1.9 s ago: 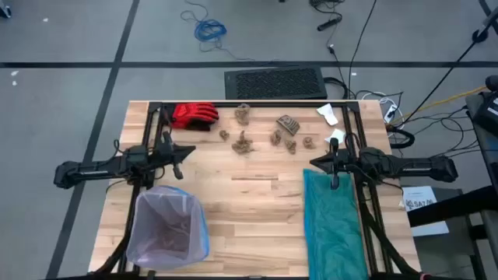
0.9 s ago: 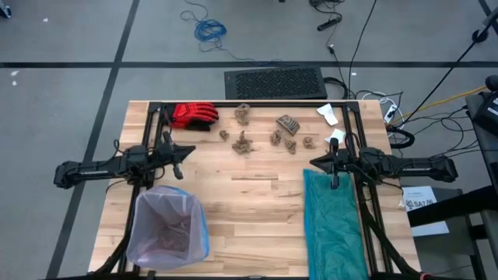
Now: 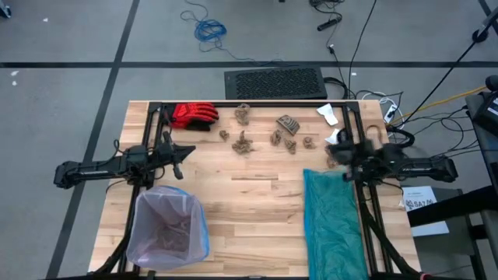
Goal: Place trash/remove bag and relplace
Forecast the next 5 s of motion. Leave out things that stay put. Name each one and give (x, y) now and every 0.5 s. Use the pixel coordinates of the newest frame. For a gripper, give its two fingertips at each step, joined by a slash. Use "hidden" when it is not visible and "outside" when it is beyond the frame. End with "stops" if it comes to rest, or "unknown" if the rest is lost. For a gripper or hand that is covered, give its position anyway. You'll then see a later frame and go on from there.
large crumpled brown paper: (243, 144) (243, 144) (243, 144) (243, 144) (243, 144) hidden hidden hidden (234, 149) (217, 156) (197, 173)
robot's left gripper: (197, 149)/(197, 149) (197, 149)/(197, 149) (197, 149)/(197, 149) (197, 149)/(197, 149) (197, 149)/(197, 149) (197, 149)/(197, 149) (197, 149)/(197, 149) (197, 149)/(197, 149) (197, 149)/(197, 149) (196, 146)/(196, 146) (176, 131)/(176, 131)
robot's right gripper: (329, 145)/(329, 145) (353, 117)/(353, 117) (298, 136)/(298, 136) (254, 144)/(254, 143) (242, 155)/(244, 147) (245, 154)/(247, 148) (238, 144)/(238, 143) (235, 144)/(238, 136) (238, 150)/(239, 149) (218, 156)/(218, 156) (203, 177)/(203, 177)

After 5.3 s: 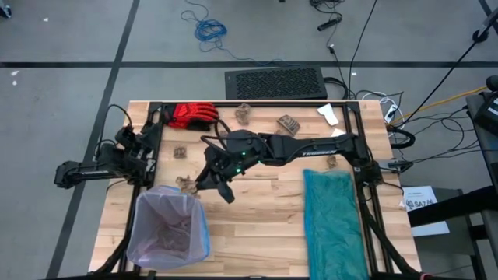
blue bin with translucent liner: (168, 228) (168, 228) (168, 228) (168, 228) (168, 228) (168, 228) (182, 228) (198, 227) (204, 222) (209, 217) (209, 217)
large crumpled brown paper: (188, 186) (184, 201) (179, 221) (177, 237) (178, 235) (178, 235) (191, 235) (206, 233) (210, 230) (214, 226) (214, 226)
robot's left gripper: (163, 126)/(163, 126) (160, 130)/(160, 130) (159, 132)/(159, 132) (174, 147)/(174, 147) (174, 190)/(174, 190) (181, 217)/(181, 217) (211, 214)/(211, 214) (235, 193)/(235, 193) (199, 161)/(199, 161) (181, 152)/(182, 152) (180, 151)/(186, 154)
robot's right gripper: (192, 187)/(192, 187) (189, 206)/(188, 204) (186, 208)/(184, 198) (199, 189)/(198, 178) (229, 169)/(229, 157) (250, 156)/(251, 144) (260, 154)/(261, 141) (272, 150)/(272, 137) (282, 150)/(281, 137) (282, 150)/(282, 136) (281, 145)/(281, 132)

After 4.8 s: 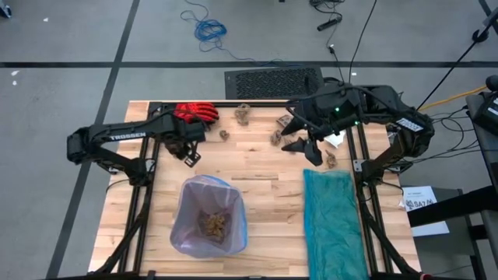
robot's left gripper: (179, 152)/(182, 154) (173, 153)/(179, 157) (182, 151)/(187, 154) (193, 146)/(193, 146) (193, 138)/(194, 138) (188, 147)/(193, 153) (193, 151)/(194, 151) (193, 143)/(196, 146) (190, 144)/(195, 150) (195, 145)/(195, 145) (185, 125)/(185, 125)
robot's right gripper: (282, 148)/(281, 135) (281, 141)/(281, 128) (277, 133)/(278, 120) (277, 131)/(279, 119) (277, 131)/(279, 119) (277, 131)/(279, 119) (276, 130)/(278, 118) (275, 130)/(277, 118) (274, 130)/(276, 117) (274, 129)/(276, 117) (272, 127)/(274, 114)

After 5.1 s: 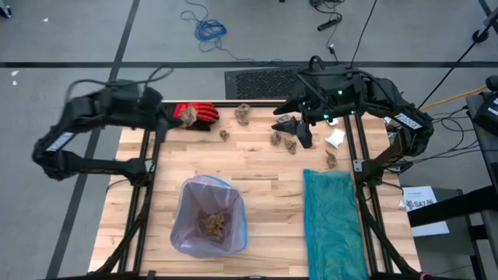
blue bin with translucent liner: (209, 217) (209, 217) (209, 217) (209, 217) (209, 217) (214, 207) (223, 189) (227, 182) stops
large crumpled brown paper: (214, 226) (214, 226) (214, 226) (214, 226) (214, 226) (218, 216) (224, 199) (227, 191) stops
brown paper wad: (188, 117) (208, 166) (212, 208) (219, 215) (221, 213) (225, 203) (233, 187) (235, 180) stops
robot's left gripper: (184, 123)/(184, 123) (198, 168)/(198, 168) (202, 206)/(202, 207) (204, 201)/(205, 206) (205, 210)/(205, 210) (222, 187)/(222, 187) (234, 159)/(234, 159) (222, 125)/(222, 125) (212, 112)/(212, 112) (220, 127)/(220, 128) (221, 142)/(224, 146)
robot's right gripper: (272, 126)/(274, 114) (272, 126)/(274, 114) (273, 127)/(274, 115) (274, 131)/(275, 118) (278, 135)/(279, 121) (279, 133)/(279, 123) (279, 133)/(279, 123) (279, 129)/(279, 119) (274, 102)/(278, 94) (278, 85)/(283, 78) (280, 82)/(284, 74)

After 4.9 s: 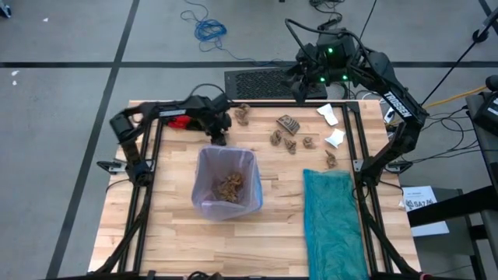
blue bin with translucent liner: (227, 182) (227, 182) (227, 182) (227, 182) (227, 182) (227, 182) (227, 182) (226, 189) (225, 196) stops
large crumpled brown paper: (227, 191) (227, 191) (227, 191) (227, 191) (227, 191) (227, 191) (227, 191) (227, 199) (227, 206) stops
brown paper wad: (235, 180) (235, 180) (235, 180) (235, 180) (235, 180) (235, 180) (235, 180) (236, 188) (237, 195) stops
robot's left gripper: (219, 139)/(221, 143) (227, 145)/(227, 145) (234, 111)/(234, 111) (221, 123)/(221, 123) (205, 125)/(205, 125) (201, 119)/(201, 119) (199, 121)/(199, 121) (195, 118)/(195, 118) stops
robot's right gripper: (280, 81)/(284, 74) (280, 81)/(284, 74) (280, 81)/(284, 74) (279, 85)/(282, 77) (252, 120)/(252, 118) (245, 158)/(245, 158) (240, 154)/(240, 154) (238, 160)/(238, 160) (230, 135)/(230, 133) (222, 136)/(225, 126) (220, 142)/(224, 135)

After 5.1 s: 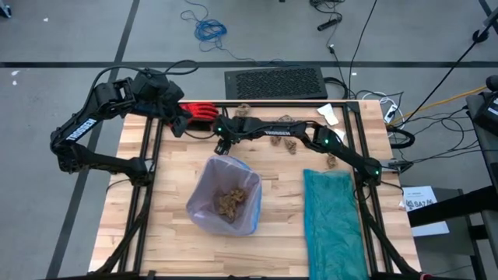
robot's left gripper: (191, 116)/(191, 116) (191, 116)/(191, 116) (190, 114)/(190, 114) (190, 115)/(190, 115) (189, 117)/(189, 117) (189, 117)/(189, 117) (188, 118)/(188, 118) (190, 115)/(190, 115) (201, 110)/(201, 110) (219, 124)/(219, 124) (218, 124)/(218, 124)
robot's right gripper: (221, 142)/(224, 137) (223, 138)/(223, 137) (221, 134)/(222, 132) (216, 137)/(222, 130) (218, 134)/(220, 133) (214, 130)/(223, 124) (214, 127)/(222, 122) (218, 131)/(219, 131) (246, 112)/(246, 112) (260, 106)/(260, 106) (267, 101)/(267, 101)

